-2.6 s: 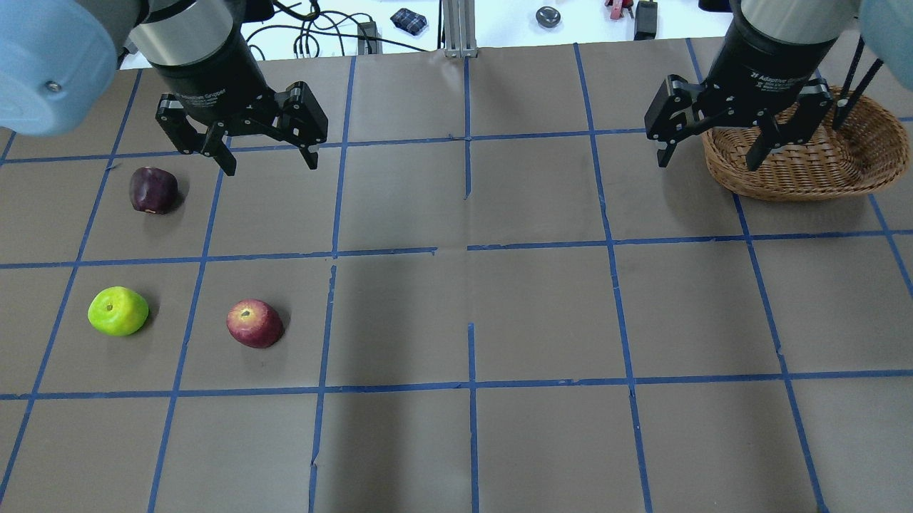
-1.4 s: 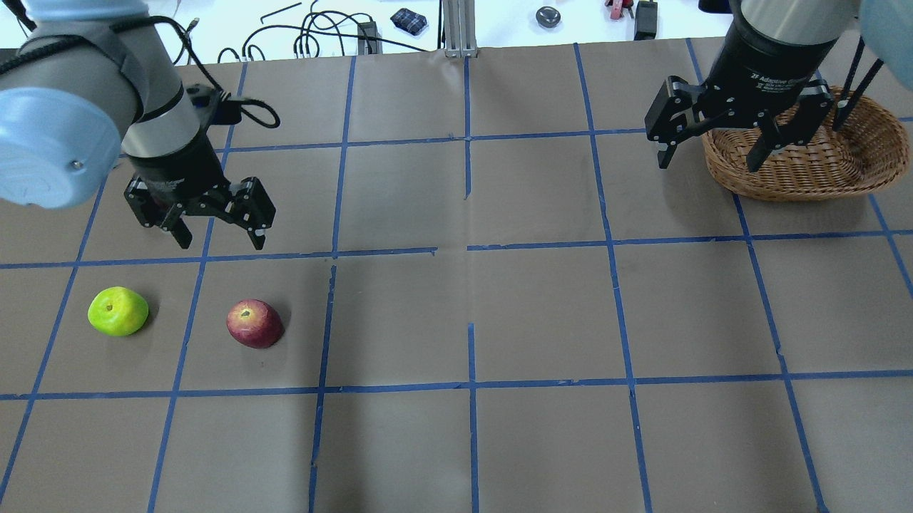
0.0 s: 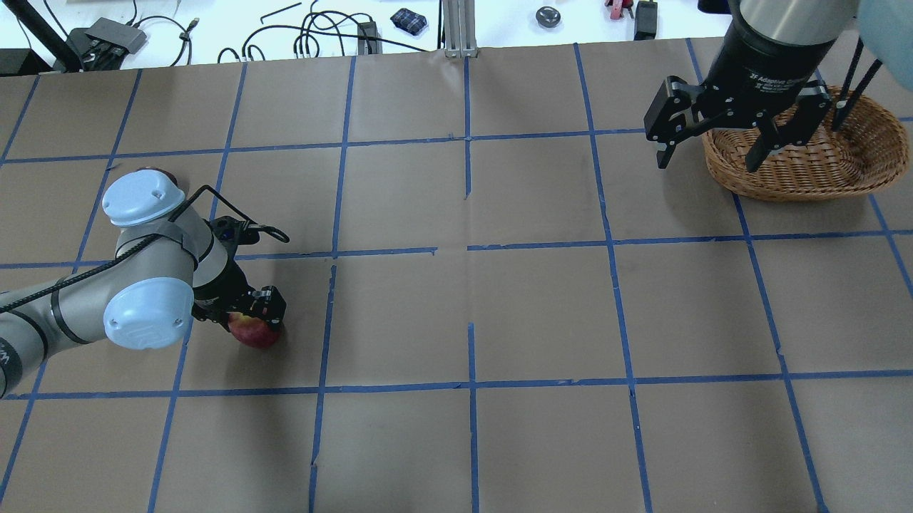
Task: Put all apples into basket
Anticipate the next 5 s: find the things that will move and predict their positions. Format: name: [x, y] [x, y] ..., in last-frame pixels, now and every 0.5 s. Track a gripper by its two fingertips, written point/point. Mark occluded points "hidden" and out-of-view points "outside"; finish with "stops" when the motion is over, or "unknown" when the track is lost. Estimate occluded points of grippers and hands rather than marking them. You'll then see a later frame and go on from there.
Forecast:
red apple: [254, 323] [305, 292] [369, 271] [440, 267] [462, 265] stops
robot's left gripper: [236, 327]/[277, 326] [264, 302]/[306, 298] [357, 276]/[400, 264] [424, 278]/[464, 263] [447, 272]/[485, 256] [427, 250]/[475, 229] [309, 226]/[364, 210] [168, 231]/[229, 232] [96, 268]/[150, 277] [77, 290]/[128, 297] [92, 307]/[139, 313]
robot's right gripper: [663, 163]/[744, 167] [663, 164]/[744, 167] [663, 163]/[744, 167] [663, 164]/[744, 167] [663, 162]/[744, 165] [661, 165]/[741, 169] [635, 181]/[708, 185] [550, 192]/[613, 197] [473, 221]/[528, 226] [452, 240]/[504, 243] [446, 251]/[497, 254]

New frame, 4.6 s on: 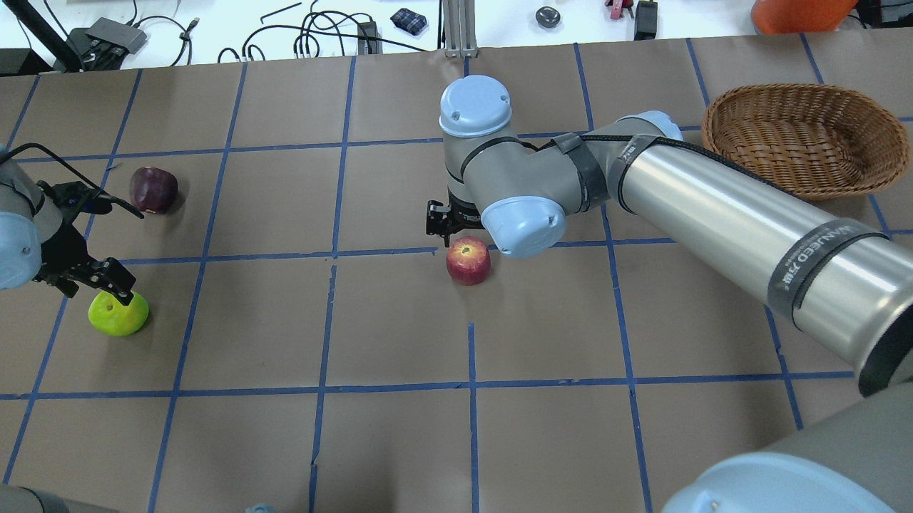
red apple: [468, 261] [468, 261] [471, 262] [508, 225] [628, 160] [785, 117] [839, 121] [849, 134] stops
green apple: [118, 311] [118, 310] [118, 308] [153, 287] [245, 265] [363, 258] [430, 260] [463, 265] stops
robot's left gripper: [78, 295]/[129, 302] [97, 310]/[143, 317] [104, 307]/[144, 313] [138, 283]/[179, 287] [226, 268]/[272, 262] [348, 262]/[393, 247] [429, 272]/[469, 254] [444, 271]/[491, 251] [403, 225]/[454, 207] [278, 165]/[332, 154] [135, 153]/[190, 143]
robot's right gripper: [449, 244]/[501, 247] [446, 254]/[496, 256] [448, 261]/[497, 263] [461, 237]/[503, 240] [600, 149]/[647, 153] [766, 119]/[815, 111] [818, 127]/[862, 116] [826, 140]/[868, 129] [830, 138]/[882, 124] [794, 111]/[850, 98] [630, 130]/[689, 127]

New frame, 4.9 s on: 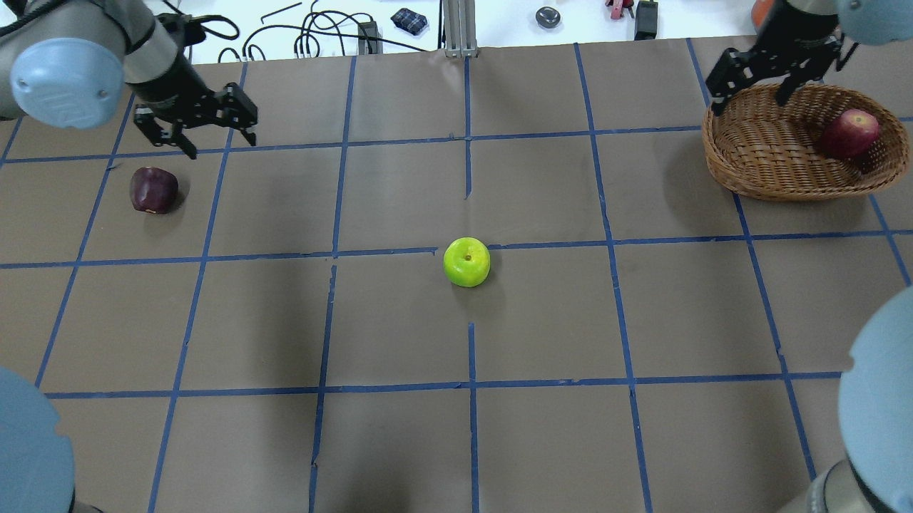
green apple: [466, 261] [466, 261] [466, 261] [466, 261] [466, 261] [499, 242] [590, 190] [690, 145] [791, 138] [813, 146] [817, 149]
dark purple apple: [154, 190] [154, 190] [154, 190] [154, 190] [155, 190] [159, 190] [166, 188] [180, 186] [249, 186] [362, 196] [439, 231]
robot's left gripper: [154, 152]/[209, 141] [100, 165]/[151, 167] [108, 172]/[153, 180] [115, 185]/[158, 191] [126, 186]/[167, 190] [144, 189]/[182, 190] [148, 187]/[178, 189] [167, 186]/[199, 186] [227, 186]/[264, 181] [341, 202]/[380, 187] [435, 240]/[473, 223]
robot's right gripper: [664, 121]/[723, 116] [521, 179]/[580, 181] [446, 234]/[500, 237] [439, 245]/[491, 246] [441, 252]/[493, 253] [446, 256]/[491, 257] [492, 206]/[536, 212] [673, 138]/[724, 139] [766, 136]/[815, 129] [786, 144]/[832, 134] [793, 149]/[838, 140]

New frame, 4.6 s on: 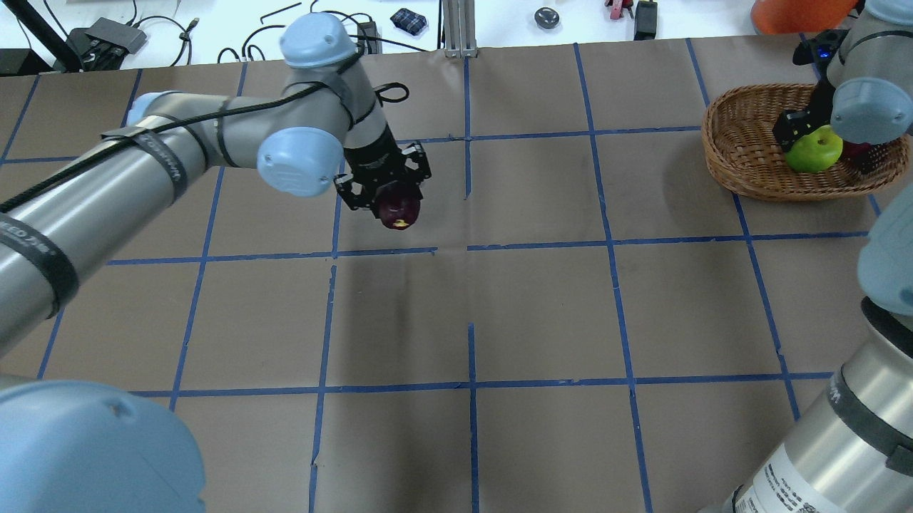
dark purple apple: [398, 205] [454, 240] [438, 257] [437, 259] [440, 258] [442, 256] [442, 256] [442, 256] [443, 257] [460, 244] [528, 194]
robot's left gripper: [375, 213]/[414, 196] [440, 247]/[478, 229] [424, 237]/[473, 217] [395, 215]/[455, 197] [300, 194]/[374, 185] [220, 183]/[297, 183] [190, 179]/[267, 185] [183, 175]/[260, 181] stops
robot's right gripper: [787, 146]/[832, 136] [796, 148]/[842, 139] [803, 131]/[860, 120] [715, 117]/[777, 111] [549, 152]/[608, 141] [469, 199]/[524, 185] [442, 233]/[493, 222] [421, 251]/[472, 242] [417, 258]/[465, 249] [426, 258]/[466, 250] [505, 181]/[551, 181]

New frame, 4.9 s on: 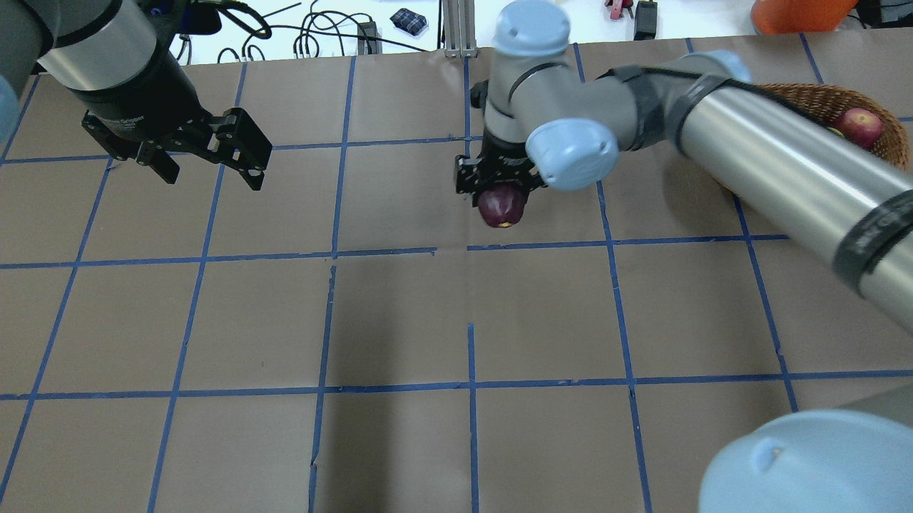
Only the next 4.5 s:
dark purple apple: [502, 202] [645, 158] [775, 121] [772, 141] [763, 151] [766, 152] [766, 152] [766, 152] [766, 152] hidden
robot's right gripper: [478, 202]/[523, 200] [653, 116]/[702, 115] [747, 124]/[792, 118] [747, 145]/[788, 140] [744, 145]/[790, 140] [759, 120]/[816, 117] [733, 104]/[807, 103] [718, 153]/[805, 154] [655, 196]/[738, 194] [650, 200]/[733, 197]

